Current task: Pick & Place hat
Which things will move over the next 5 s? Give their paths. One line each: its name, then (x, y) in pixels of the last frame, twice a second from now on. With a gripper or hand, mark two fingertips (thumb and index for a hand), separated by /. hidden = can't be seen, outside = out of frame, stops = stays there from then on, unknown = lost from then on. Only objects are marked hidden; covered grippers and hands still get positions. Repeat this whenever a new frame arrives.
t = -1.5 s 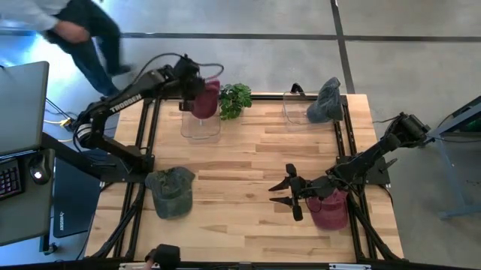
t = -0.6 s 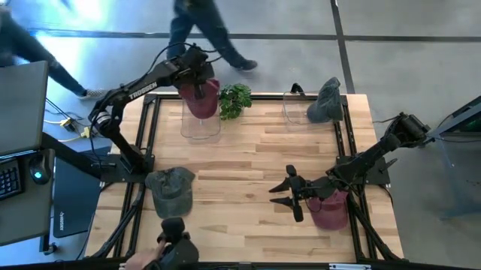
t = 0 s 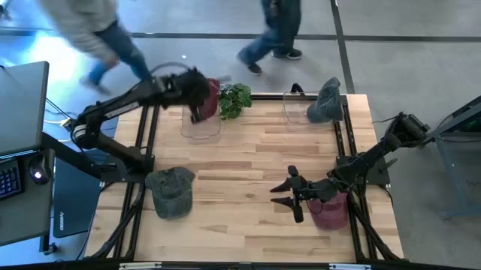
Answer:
dark green cap: (171, 192) (171, 192) (171, 192) (176, 193) (201, 199) (211, 201) (212, 201) (211, 202) (209, 205) stops
robot's left gripper: (203, 97)/(203, 97) (215, 167)/(215, 167) (186, 190)/(186, 190) (179, 180)/(180, 181) (213, 200)/(213, 200) (208, 210)/(208, 210) (209, 217)/(209, 217) (209, 216)/(209, 216) (208, 221)/(208, 222) (206, 219)/(206, 219) (202, 221)/(202, 221)
robot's right gripper: (271, 200)/(270, 192) (273, 201)/(273, 193) (272, 196)/(273, 188) (272, 195)/(273, 188) (272, 196)/(273, 189) (241, 199)/(242, 192) (224, 188)/(229, 181) (219, 201)/(218, 197) (217, 198)/(217, 198) (218, 193)/(217, 191) (221, 185)/(223, 181)

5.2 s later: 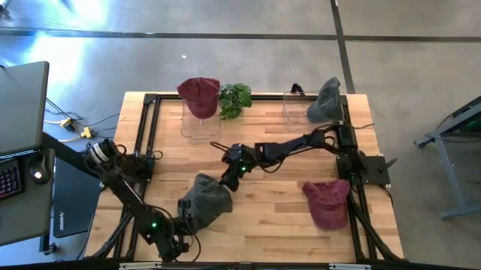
dark green cap: (206, 202) (205, 203) (217, 194) (233, 185) (256, 164) (290, 120) (304, 104) (307, 102) stops
robot's left gripper: (200, 222)/(200, 222) (200, 221)/(200, 221) (199, 219)/(199, 219) (202, 214)/(202, 214) (202, 215)/(202, 215) (203, 214)/(203, 214) (206, 208)/(206, 208) (210, 201)/(210, 201) (211, 198)/(211, 198) (207, 201)/(207, 201) (206, 203)/(206, 203)
robot's right gripper: (219, 184)/(221, 178) (214, 190)/(215, 186) (212, 190)/(211, 189) (223, 195)/(223, 194) (251, 156)/(251, 155) (295, 104)/(296, 103) (313, 80)/(314, 79) (309, 90)/(310, 89) (319, 92)/(320, 91) (317, 101)/(319, 101) (308, 96)/(316, 93)

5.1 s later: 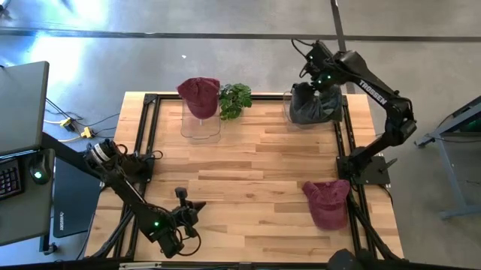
maroon cap: (327, 204) (327, 204) (327, 204) (327, 204) (327, 204) (327, 204) (327, 204) (323, 206) (314, 206) (304, 206) (300, 210)
robot's left gripper: (206, 203)/(206, 203) (206, 202)/(206, 202) (206, 202)/(206, 202) (206, 202)/(206, 202) (206, 203)/(206, 203) (206, 203)/(206, 203) (208, 206)/(208, 206) (217, 219)/(217, 219) (239, 211)/(239, 211) (248, 199)/(248, 199) (247, 207)/(247, 207)
robot's right gripper: (305, 94)/(315, 90) (280, 95)/(285, 92) (299, 95)/(299, 95) (316, 87)/(316, 87) (319, 104)/(319, 104) (327, 103)/(327, 103) (322, 142)/(323, 142) (320, 190)/(321, 190) (280, 198)/(280, 198) (293, 182)/(296, 176) (294, 190)/(295, 186)

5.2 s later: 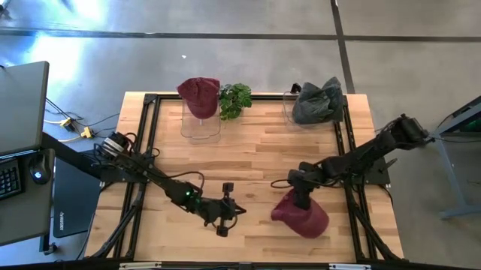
maroon cap: (301, 212) (279, 202) (277, 202) (277, 201) (278, 202) (276, 206) (265, 208) (250, 200) (242, 205) (231, 192) (216, 148)
robot's left gripper: (247, 210)/(247, 210) (248, 201)/(248, 202) (257, 181)/(259, 194) (264, 180)/(266, 191) (272, 186)/(273, 195) (273, 196)/(273, 197) (265, 205)/(265, 205) (249, 196)/(249, 197) (246, 203)/(246, 203) (237, 198)/(237, 198) (217, 152)/(217, 152)
robot's right gripper: (293, 191)/(293, 191) (272, 183)/(272, 183) (271, 180)/(271, 180) (272, 183)/(272, 183) (272, 184)/(272, 184) (272, 186)/(272, 186) (282, 204)/(281, 195) (282, 223)/(280, 214) (268, 218)/(267, 209) (266, 223)/(267, 211) (266, 225)/(266, 211)

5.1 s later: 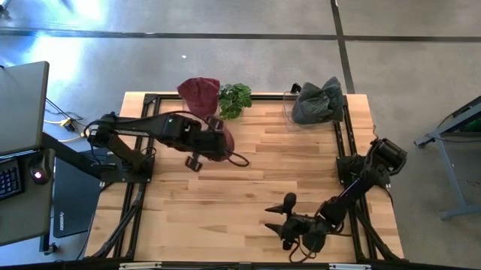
maroon cap: (213, 139) (205, 118) (204, 112) (203, 109) stops
hand on the left: outside outside outside outside (165, 266)/(167, 250) (149, 267)/(144, 259) outside outside outside outside outside
robot's left gripper: (216, 143)/(215, 144) (202, 110)/(201, 110) (202, 100)/(202, 100) (203, 104)/(203, 104) (202, 91)/(199, 98) (201, 83)/(200, 93) (189, 88)/(193, 97) (201, 134)/(201, 137) (194, 144)/(194, 145) (191, 133)/(191, 133) (188, 124)/(188, 124)
robot's right gripper: (265, 224)/(265, 210) (263, 222)/(263, 208) (264, 221)/(265, 207) (265, 221)/(265, 207) (261, 215)/(262, 201) (259, 208)/(259, 195) (260, 212)/(260, 198) (263, 216)/(261, 208) (282, 176)/(282, 175) (301, 158)/(301, 158) (298, 156)/(298, 156)

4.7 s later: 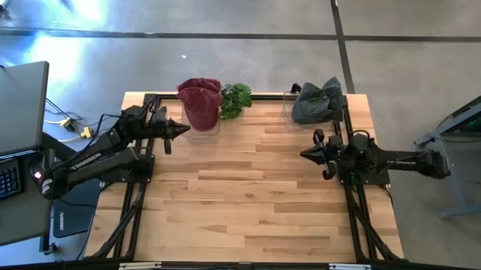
robot's left gripper: (191, 128)/(191, 128) (184, 120)/(184, 120) (181, 125)/(181, 125) (189, 138)/(189, 138) (192, 146)/(192, 146) (193, 148)/(193, 148) (193, 148)/(193, 148) (193, 148)/(193, 148) (191, 147)/(191, 147) (191, 147)/(191, 147) (191, 157)/(191, 157)

